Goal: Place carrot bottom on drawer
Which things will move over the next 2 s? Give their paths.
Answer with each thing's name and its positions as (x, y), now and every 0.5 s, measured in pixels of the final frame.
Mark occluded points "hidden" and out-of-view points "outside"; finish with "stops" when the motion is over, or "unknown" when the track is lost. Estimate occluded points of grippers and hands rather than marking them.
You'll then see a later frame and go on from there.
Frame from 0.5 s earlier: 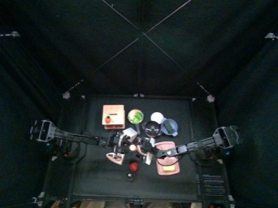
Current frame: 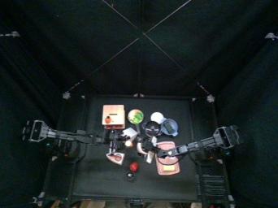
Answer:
orange carrot bottom piece: (128, 144) (116, 115) (114, 112) stops
robot's left gripper: (126, 144) (115, 119) (113, 112) stops

